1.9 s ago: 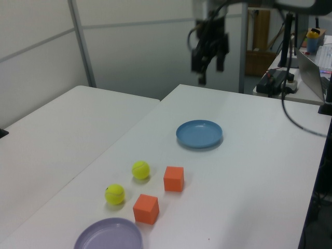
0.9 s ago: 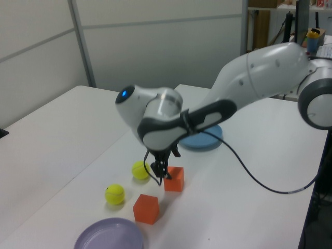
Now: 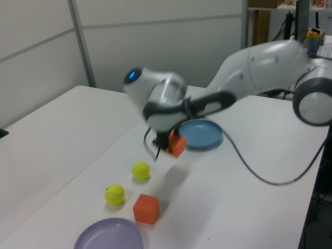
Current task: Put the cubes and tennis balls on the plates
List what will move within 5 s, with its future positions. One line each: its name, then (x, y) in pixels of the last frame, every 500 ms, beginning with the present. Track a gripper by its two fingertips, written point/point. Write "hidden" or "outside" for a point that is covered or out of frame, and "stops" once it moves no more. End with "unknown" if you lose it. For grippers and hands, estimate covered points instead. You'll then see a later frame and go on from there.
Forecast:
orange cube: (175, 145) (194, 127) (191, 133) stops
orange cube: (146, 209) (146, 209) (146, 209) (146, 209) (146, 209) (146, 209) (147, 208) (150, 172) (183, 141) (206, 130) (211, 131)
gripper: (181, 138)/(173, 151) (201, 120)/(193, 130) (198, 115)/(186, 129) (172, 124)/(158, 139) (159, 160)/(148, 182) (156, 191)/(147, 216) (154, 189)/(147, 214) (154, 175)/(147, 192) (193, 124)/(184, 135) (216, 125)/(207, 136) (219, 117)/(208, 132)

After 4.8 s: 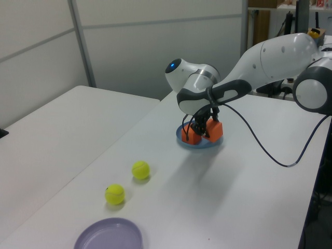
yellow tennis ball: (141, 170) (141, 170) (141, 170) (141, 170) (141, 170) (124, 184) (118, 214) (114, 221) (110, 222) stops
gripper: (220, 123)/(211, 135) (204, 115)/(192, 129) (152, 142)/(143, 160) (146, 156)/(139, 176) (147, 161)/(142, 175) (116, 164)/(110, 180) (131, 202)/(124, 224) (127, 185)/(116, 210) (127, 171)/(116, 193) (122, 179)/(112, 201) (119, 182)/(112, 198)

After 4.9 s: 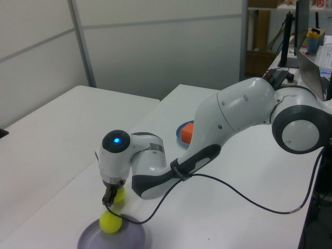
yellow tennis ball: (116, 193) (92, 185) (121, 217) (126, 224) (131, 228) stops
gripper: (120, 183)/(113, 199) (97, 176)/(87, 192) (124, 204)/(116, 224) (135, 206)/(127, 226) (128, 185)/(115, 211) (150, 117)/(133, 134) (203, 70)/(192, 83) (215, 66)/(204, 80) (226, 60)/(212, 72) (244, 51)/(226, 62) (254, 46)/(235, 56)

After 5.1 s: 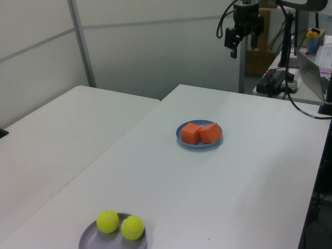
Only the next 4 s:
gripper: (255, 47)/(236, 57) (254, 50)/(235, 60) (248, 52)/(230, 62) stops

